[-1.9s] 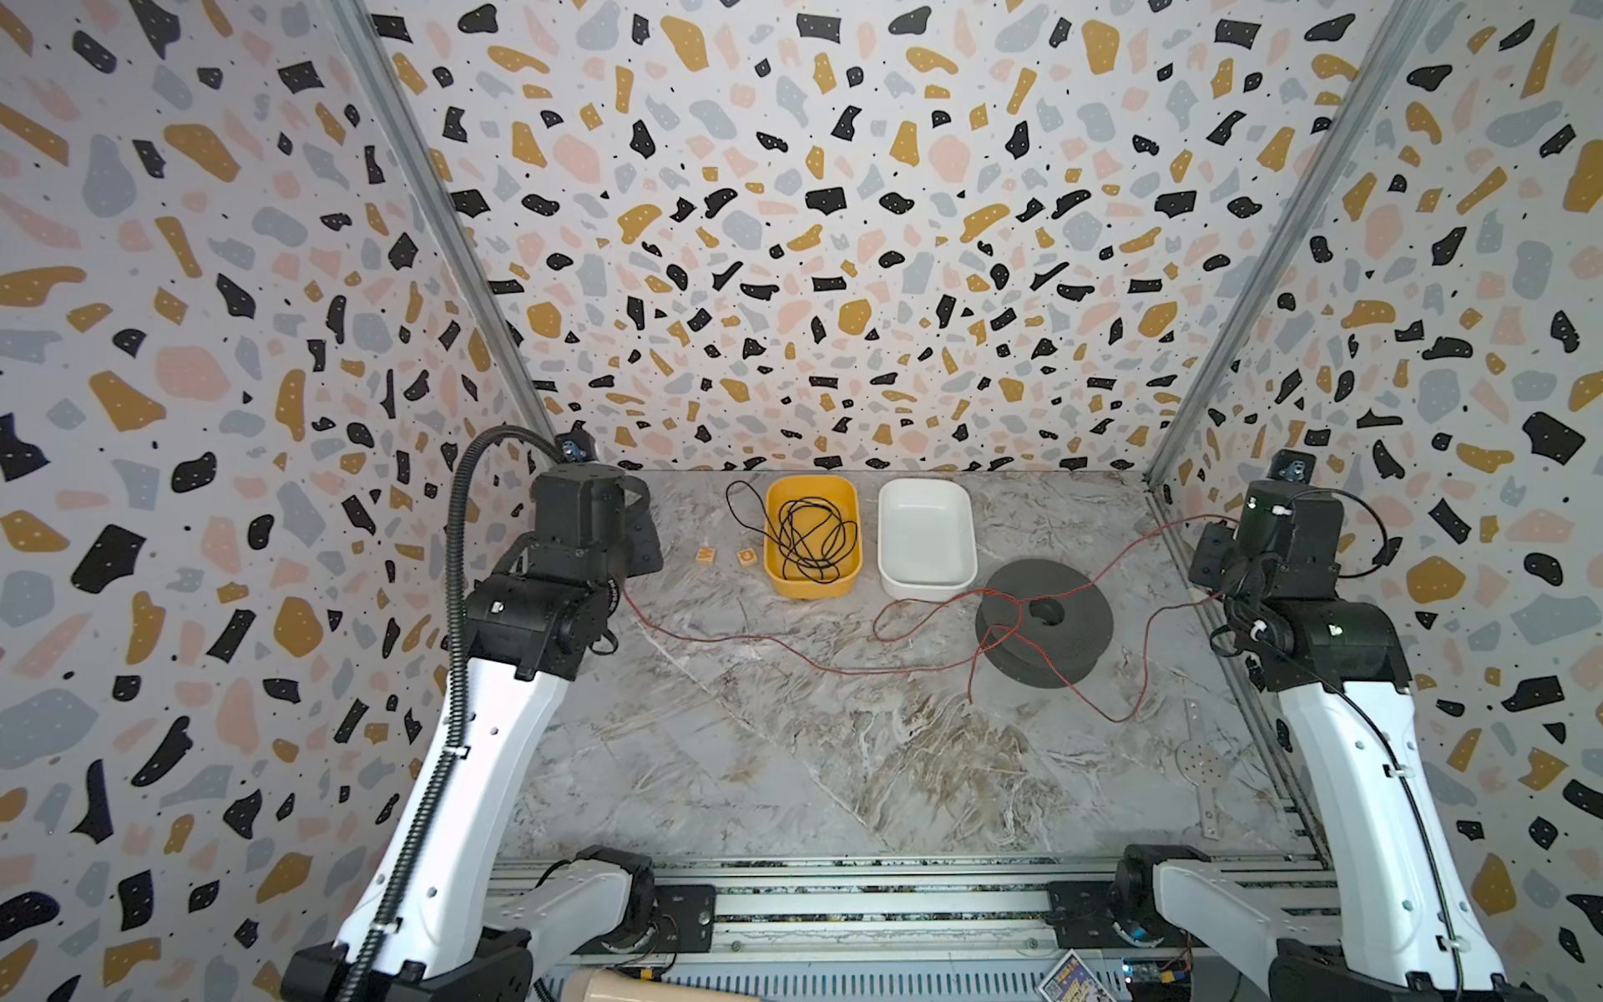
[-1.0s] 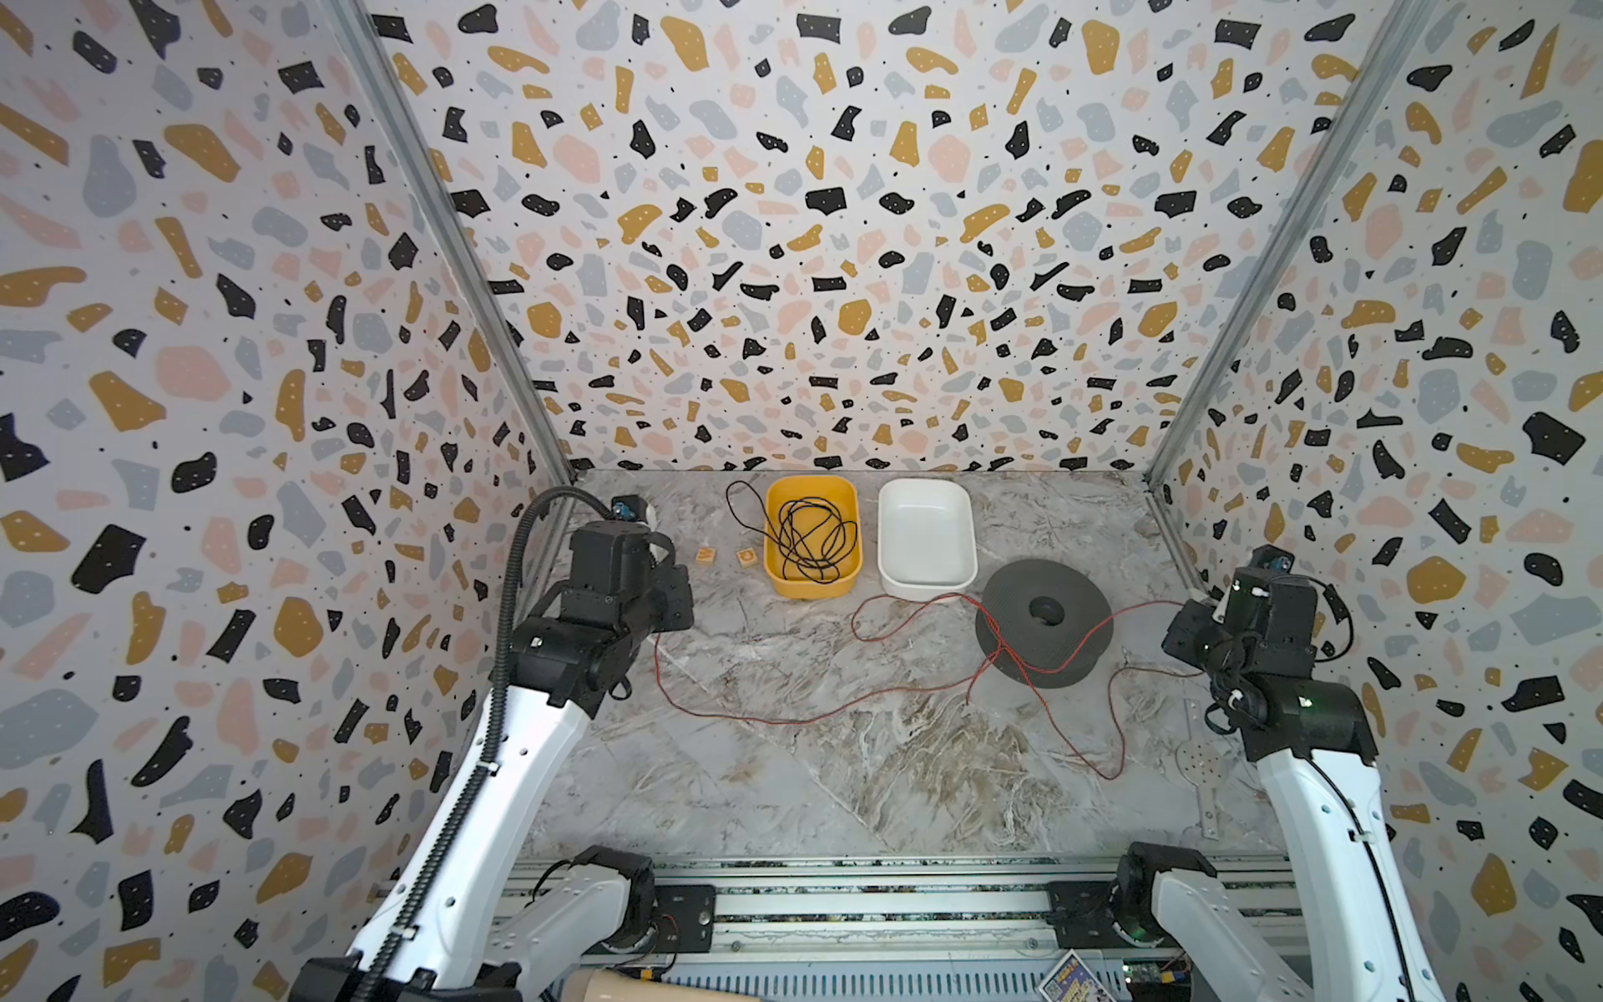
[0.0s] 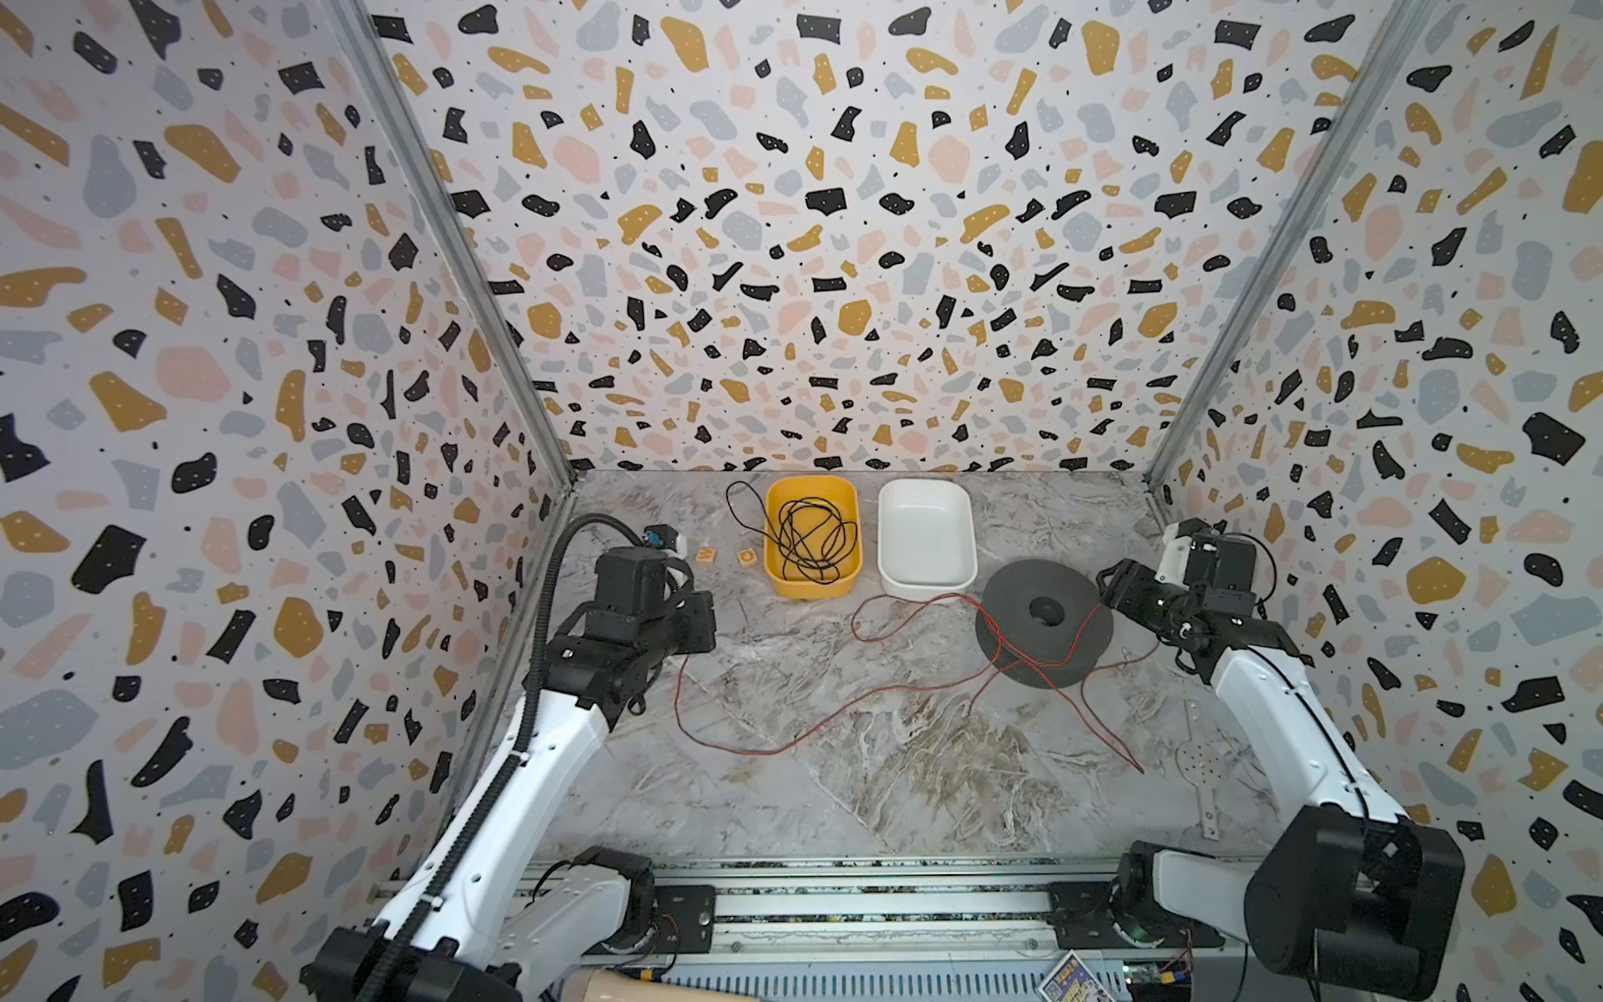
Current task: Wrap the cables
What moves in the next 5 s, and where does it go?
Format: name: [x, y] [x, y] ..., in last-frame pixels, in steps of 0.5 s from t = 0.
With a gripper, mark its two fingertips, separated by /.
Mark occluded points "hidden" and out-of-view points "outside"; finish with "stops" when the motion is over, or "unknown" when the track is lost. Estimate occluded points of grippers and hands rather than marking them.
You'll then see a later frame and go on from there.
gray spool: [1042, 621] [1042, 621] [1042, 621] [1042, 621] [1042, 621] [1042, 621] [1041, 621] [1038, 618] [1046, 597] [1063, 565] [967, 595]
robot's left gripper: [704, 603]/[704, 603] [705, 615]/[705, 615] [707, 626]/[707, 626] [708, 625]/[708, 625] [710, 624]/[710, 624] [715, 633]/[715, 633] [717, 636]/[717, 636] [714, 638]/[714, 638] [721, 645]/[721, 645] stops
robot's right gripper: [1101, 571]/[1132, 590] [1038, 576]/[1067, 597] [1063, 595]/[1094, 619] [1092, 625]/[1124, 652] [1111, 603]/[1138, 628] [1107, 577]/[1130, 597] [1087, 593]/[1106, 609] [1077, 602]/[1085, 613] [1094, 575]/[1094, 575] [1091, 533]/[1092, 533] [963, 556]/[963, 556]

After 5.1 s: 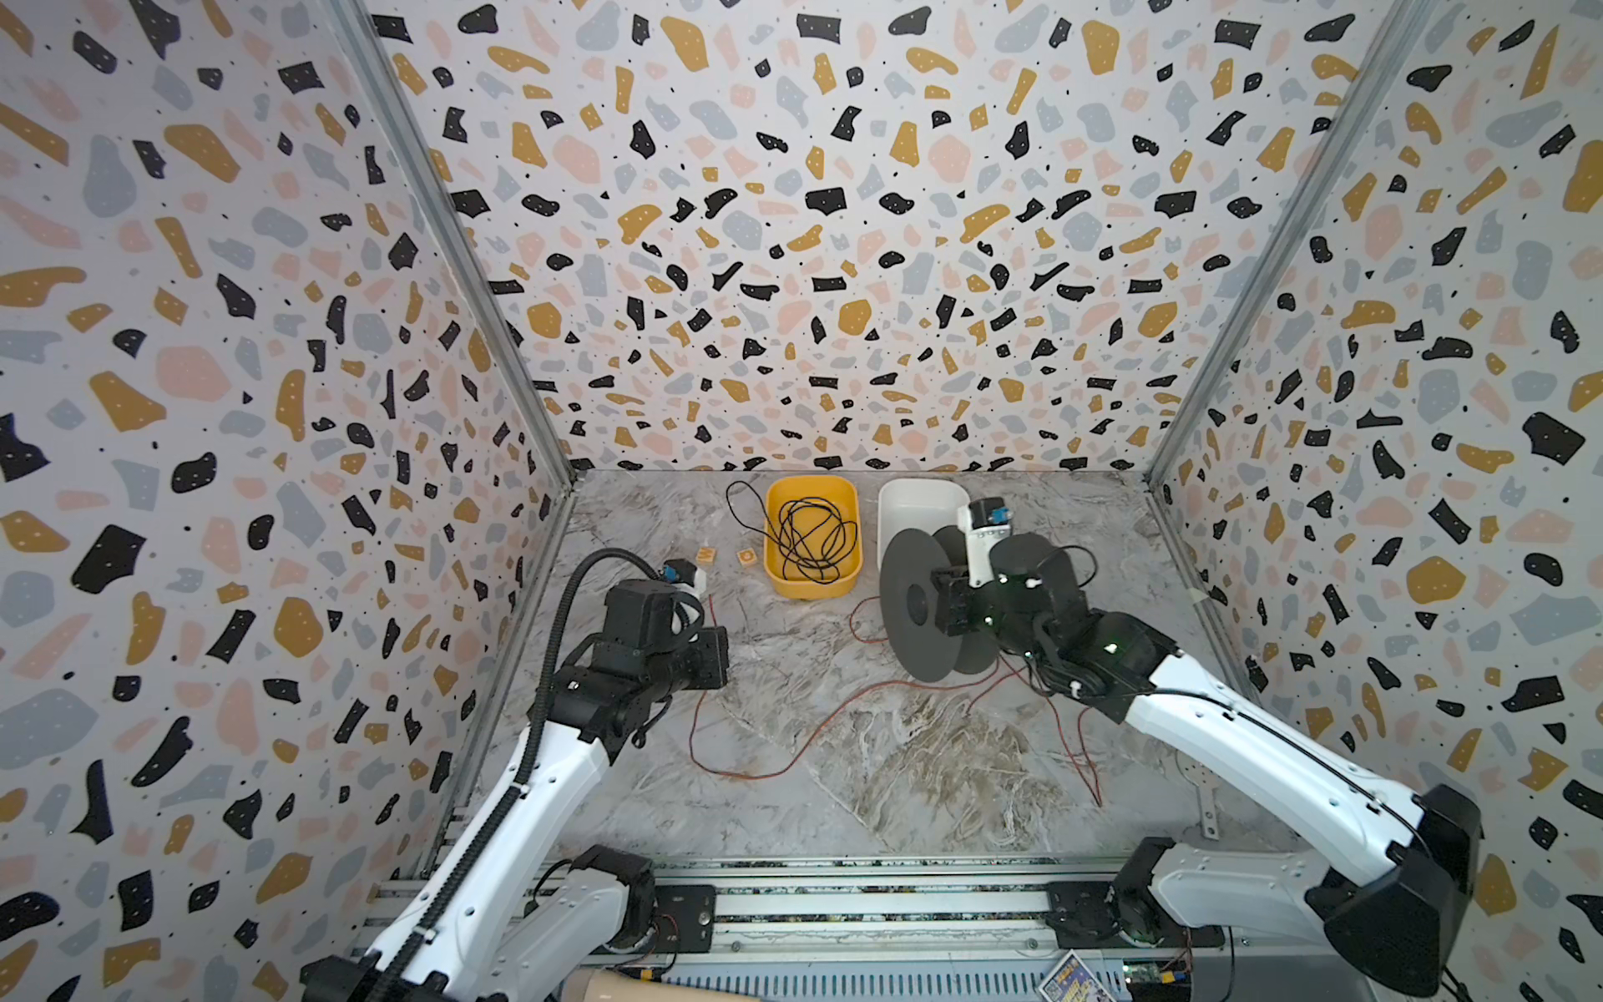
red cable: [967, 681] [967, 681] [967, 681] [967, 681] [968, 681] [969, 681] [969, 681] [969, 681] [981, 678] [999, 677] [999, 679]
gray spool: [942, 604] [837, 626] [826, 616] stops
robot's left gripper: [728, 640]/[728, 640] [727, 642]/[727, 642] [725, 647]/[725, 647] [736, 642]/[736, 642] [755, 584]/[755, 584] [746, 552]/[746, 552] [743, 552]/[743, 552] [740, 559]/[748, 548] [739, 569]/[773, 546] [822, 589]/[860, 580] [835, 586]/[865, 585]
robot's right gripper: [930, 572]/[931, 572] [819, 598]/[820, 598] [800, 594]/[801, 593] [771, 601]/[817, 593] [786, 663]/[836, 628] [745, 714]/[778, 676] [723, 676]/[738, 661] [749, 663]/[750, 662] [832, 632]/[832, 631] [942, 640]/[943, 640] [947, 649]/[947, 649]

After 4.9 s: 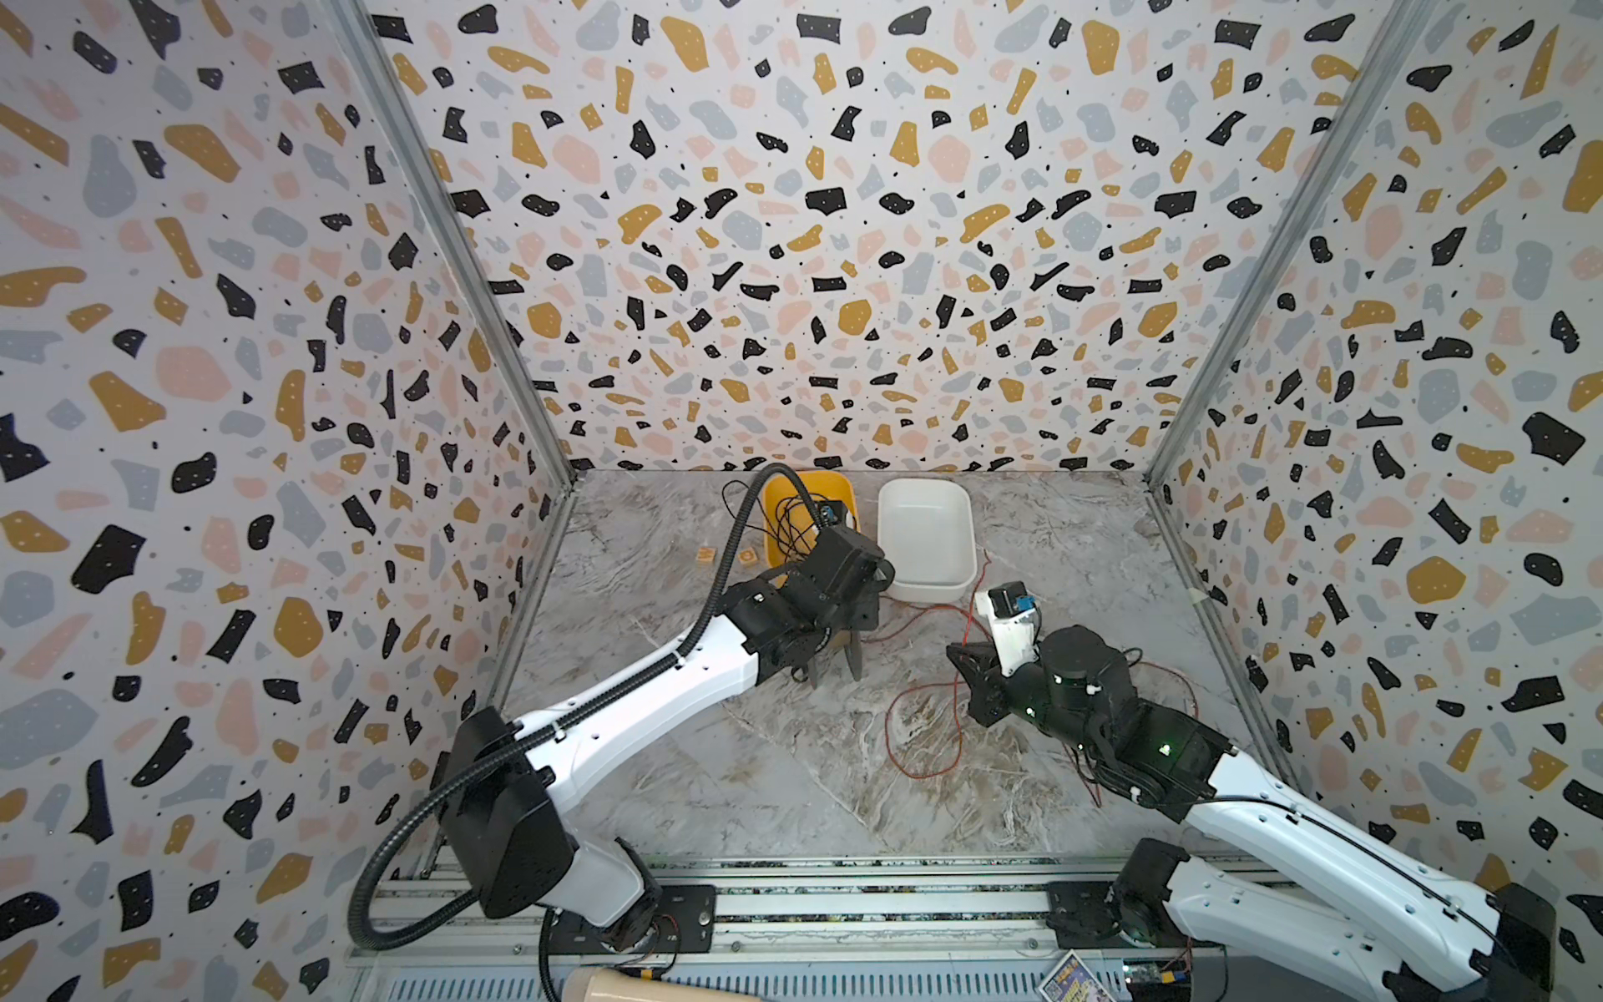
gray spool: [827, 614] [828, 615] [829, 616] [824, 634] [819, 651] [819, 645] [819, 634] [829, 616] stops
robot's left gripper: [839, 581]/[870, 579] [846, 597]/[859, 598] [841, 608]/[841, 608] [837, 636]/[838, 636] [827, 629]/[846, 637] [813, 616]/[858, 632] [808, 582]/[862, 602] [800, 580]/[852, 614] [803, 550]/[857, 588] [824, 565]/[866, 604] [840, 573]/[858, 592]
robot's right gripper: [947, 647]/[947, 647] [944, 652]/[945, 652] [941, 651]/[942, 651] [944, 649]/[944, 648] [943, 649]/[944, 649] [940, 651]/[941, 651] [890, 660]/[890, 660] [879, 639]/[880, 638] [875, 656]/[875, 655] [874, 677]/[874, 676] [865, 689]/[865, 689]

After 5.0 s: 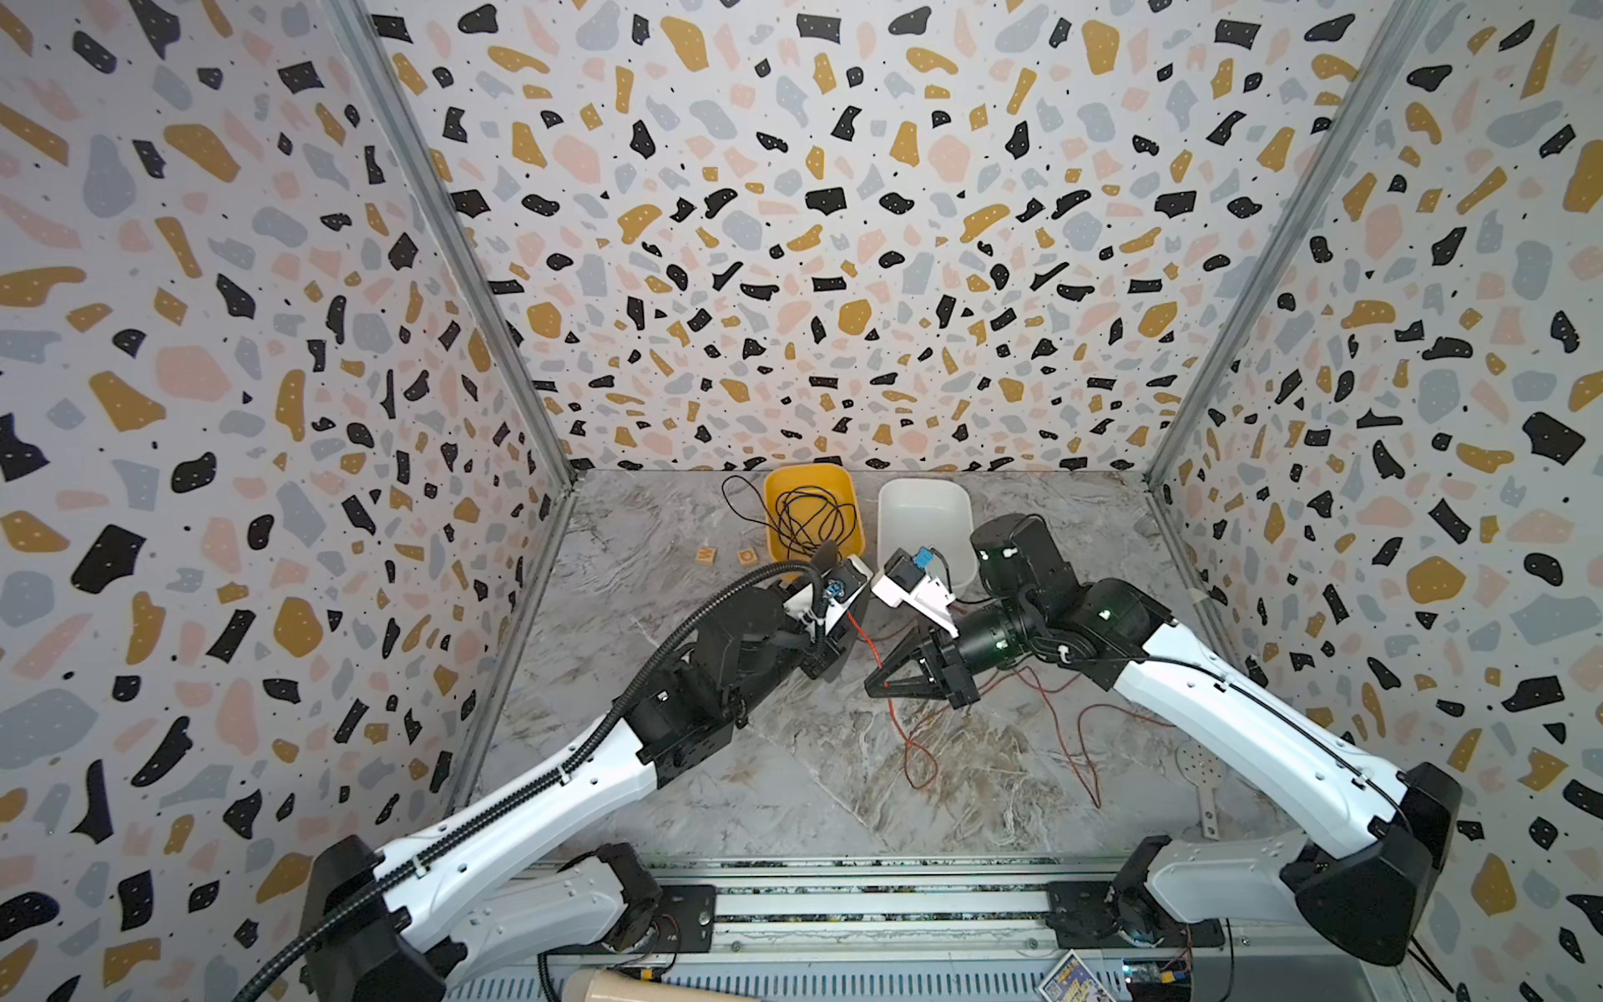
robot's left gripper: [840, 573]/[858, 592] [842, 560]/[842, 560] [835, 537]/[835, 537] [804, 530]/[804, 530] [809, 552]/[809, 552] [820, 543]/[820, 543] [814, 561]/[820, 563] [787, 579]/[828, 593] [775, 562]/[829, 583] stops
robot's right gripper: [865, 689]/[865, 689] [849, 656]/[859, 635] [872, 662]/[902, 626] [893, 642]/[897, 639] [909, 610]/[911, 609] [875, 613]/[896, 596] [900, 569]/[901, 569] [893, 602]/[894, 602] [890, 616]/[890, 616] stops

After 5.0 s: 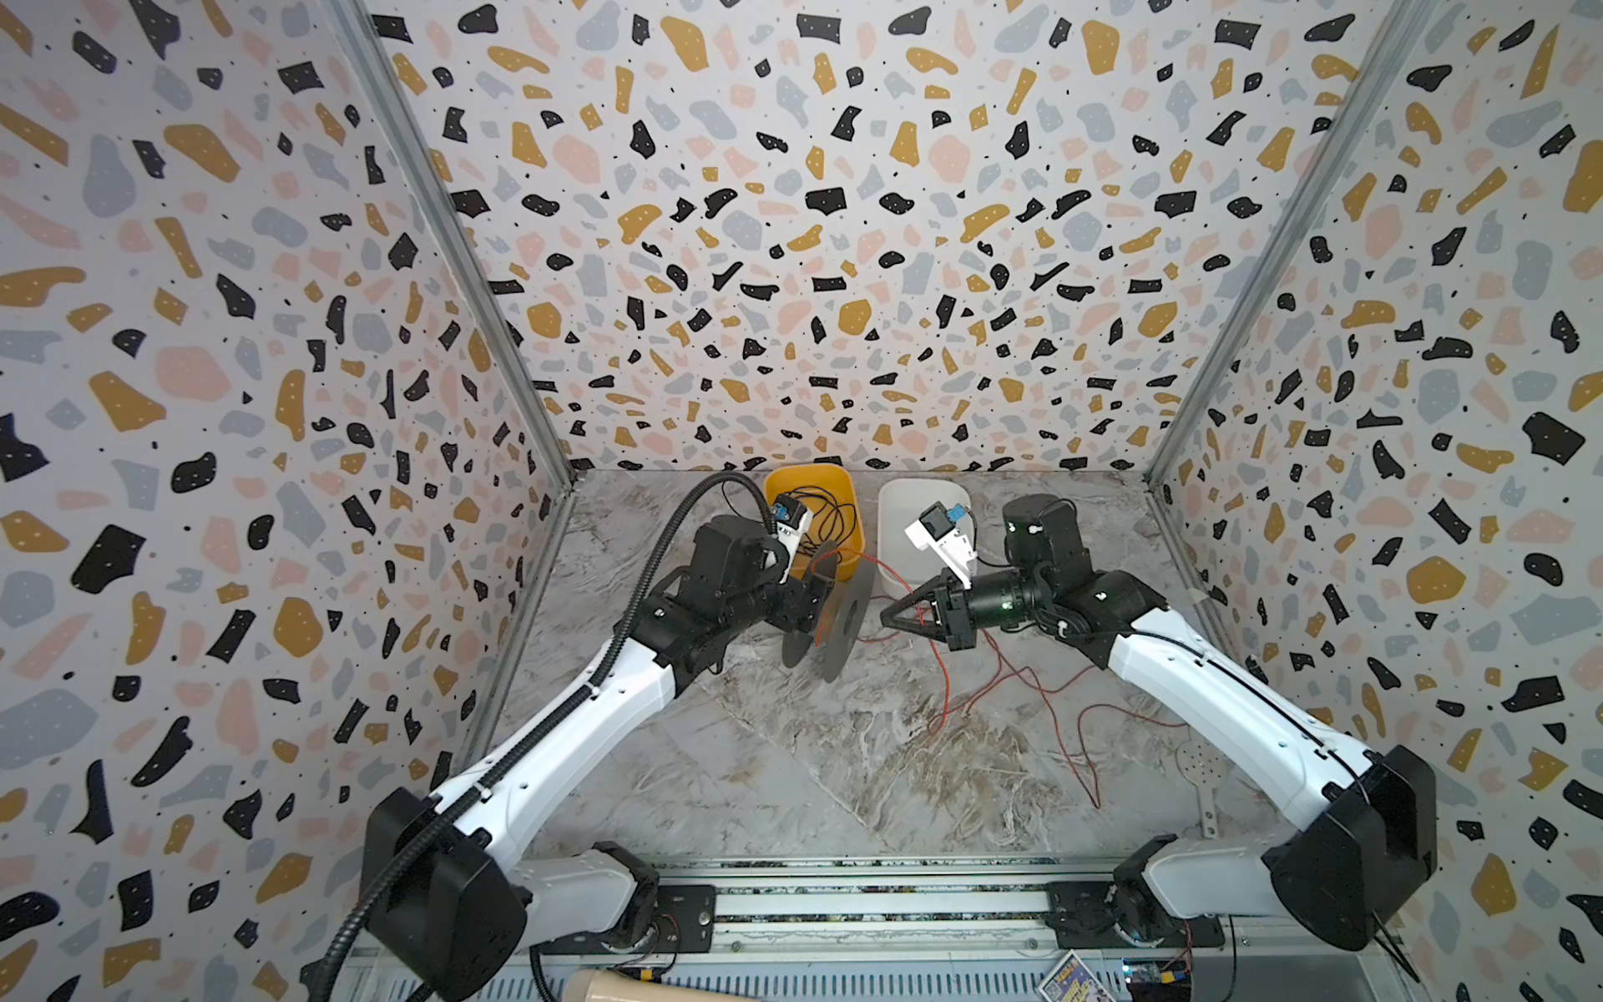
gray spool: [827, 614] [827, 614] [827, 614] [827, 614] [824, 614] [801, 602] [781, 593] [776, 591] [778, 591] [785, 587] [798, 560]
robot's left gripper: [780, 557]/[829, 577] [783, 560]/[826, 577] [792, 563]/[828, 576] [799, 572]/[816, 577] [804, 573]/[805, 573] [781, 570]/[782, 571] [757, 535]/[757, 535] [752, 538]/[752, 538] [757, 551]/[757, 552] [763, 553]/[764, 553] [774, 523]/[775, 523]
robot's right gripper: [882, 618]/[882, 618] [883, 627]/[883, 627] [876, 623]/[876, 623] [869, 617]/[869, 617] [868, 615]/[868, 615] [872, 613]/[885, 601] [887, 669]/[913, 644] [854, 684]/[874, 667] [882, 638]/[882, 637] [888, 560]/[888, 559] [846, 637]/[847, 637]

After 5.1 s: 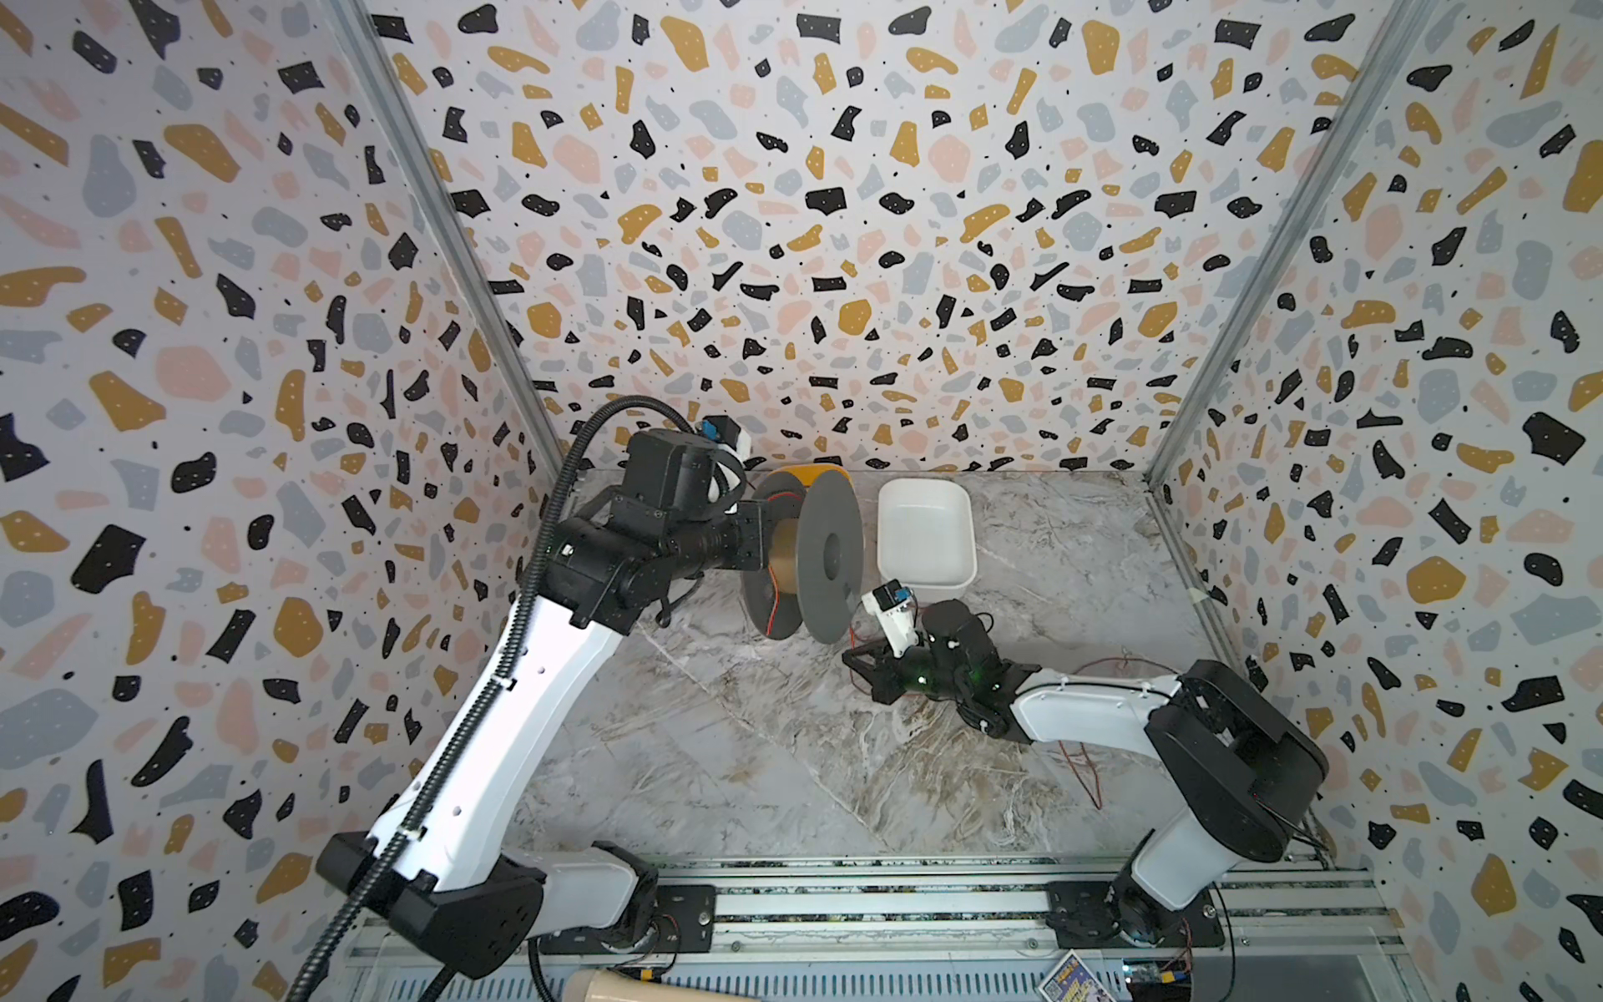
red cable: [974, 666] [960, 671] [957, 671] [957, 673] [957, 674] [954, 671] [948, 671] [945, 671] [949, 682] [954, 696] [954, 696]
gray spool: [801, 554] [781, 564] [773, 568] [779, 583] [784, 598] [776, 616] [770, 647] [771, 651] [794, 614] stops
robot's left gripper: [770, 518]/[771, 518] [745, 529]/[745, 529] [726, 544]/[727, 544] [746, 554]/[747, 554] [758, 571]/[758, 571] [756, 583]/[757, 583] [753, 606]/[753, 606] [754, 618]/[755, 618] [778, 559]/[779, 559] stops
robot's right gripper: [841, 654]/[842, 654] [808, 674]/[809, 673] [809, 649]/[810, 648] [822, 631]/[823, 631] [816, 620]/[821, 617] [814, 595]/[826, 590] [807, 571]/[819, 564] [820, 593]/[835, 583] [852, 637]/[886, 612] [888, 638]/[926, 614] [889, 617]/[923, 595]

